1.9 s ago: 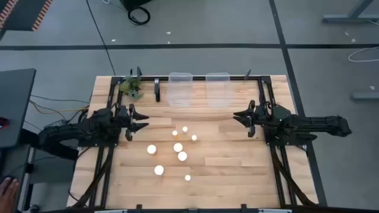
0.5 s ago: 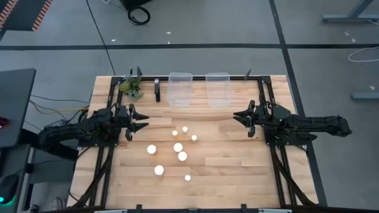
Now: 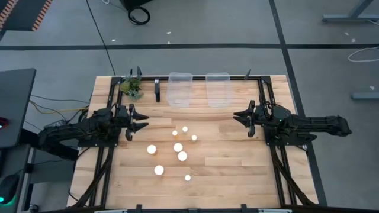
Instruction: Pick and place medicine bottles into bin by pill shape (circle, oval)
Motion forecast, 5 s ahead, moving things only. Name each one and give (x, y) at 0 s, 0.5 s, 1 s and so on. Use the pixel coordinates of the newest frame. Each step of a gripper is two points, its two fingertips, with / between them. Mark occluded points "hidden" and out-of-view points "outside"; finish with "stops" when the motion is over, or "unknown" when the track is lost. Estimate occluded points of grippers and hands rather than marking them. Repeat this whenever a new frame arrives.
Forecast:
robot's left gripper: (149, 118)/(149, 124) (149, 118)/(149, 124) (149, 118)/(149, 124) (149, 118)/(149, 124) (149, 117)/(149, 123) (149, 118)/(149, 124) (149, 111)/(150, 117) (148, 118)/(148, 124) (148, 127)/(148, 132) (143, 134)/(143, 141) (133, 150)/(134, 156)

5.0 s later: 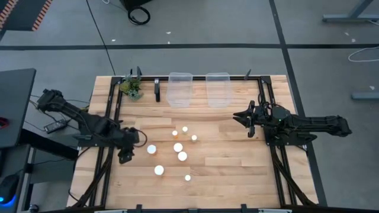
robot's left gripper: (133, 150)/(134, 156) (133, 152)/(134, 158) (134, 152)/(135, 159) (138, 152)/(139, 158) (141, 151)/(141, 158) (141, 151)/(141, 157) (144, 150)/(145, 157) (146, 147)/(147, 157) (148, 146)/(150, 157) (151, 145)/(153, 156) (153, 145)/(154, 155)

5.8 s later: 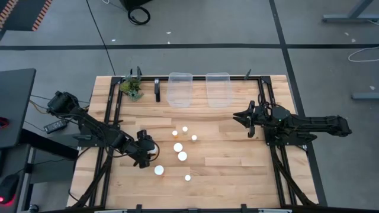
large amber pill bottle with white cap: (153, 151) (153, 150) (158, 145) (164, 137) (168, 128) (170, 117) (173, 104) (174, 92) (176, 84) (181, 76) (184, 76)
robot's left gripper: (155, 146)/(155, 154) (155, 146)/(156, 155) (159, 142)/(160, 150) (166, 133)/(166, 142) (169, 125)/(170, 133) (172, 112)/(175, 120) (174, 98)/(177, 106) (174, 88)/(178, 96) (175, 79)/(179, 86) (182, 71)/(187, 78) (185, 71)/(189, 77)

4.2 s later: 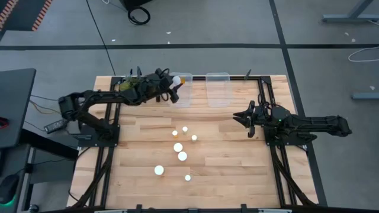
large amber pill bottle with white cap: (178, 81) (184, 73) (184, 77) (183, 81) (183, 83) stops
robot's left gripper: (178, 77)/(183, 83) (183, 70)/(188, 77) (184, 74)/(188, 80) (182, 78)/(186, 83) (182, 82)/(186, 87) (181, 81)/(186, 87) (181, 81)/(186, 88) (180, 79)/(185, 86) (181, 81)/(185, 90) (186, 100)/(188, 110) (182, 118)/(182, 126)

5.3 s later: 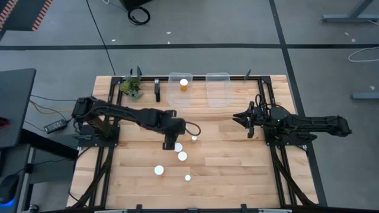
large amber pill bottle with white cap: (160, 171) (160, 171) (160, 171) (160, 171) (160, 171) (160, 171) (160, 171) (160, 171) (160, 170) (161, 166) (163, 154)
robot's left gripper: (177, 129)/(176, 136) (163, 141)/(162, 149) (155, 142)/(154, 149) (147, 150)/(146, 158) (151, 158)/(149, 170) (157, 165)/(155, 176) (161, 167)/(159, 178) (164, 167)/(161, 178) (163, 168)/(162, 176) (166, 163)/(164, 171) (168, 150)/(166, 158)

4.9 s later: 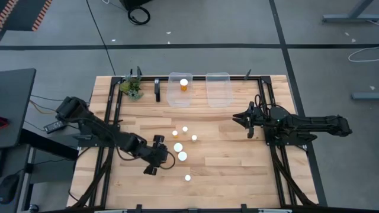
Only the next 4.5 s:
large amber pill bottle with white cap: (162, 157) (165, 141) (169, 123) (172, 108) (174, 98) (176, 87) (178, 85) (182, 85) (180, 90) (180, 93)
robot's left gripper: (167, 153)/(166, 162) (171, 137)/(170, 145) (172, 120)/(172, 128) (178, 102)/(180, 109) (177, 82)/(180, 89) (178, 81)/(182, 88) (178, 83)/(182, 89) (183, 82)/(186, 88) (180, 88)/(183, 94) (180, 91)/(183, 97)

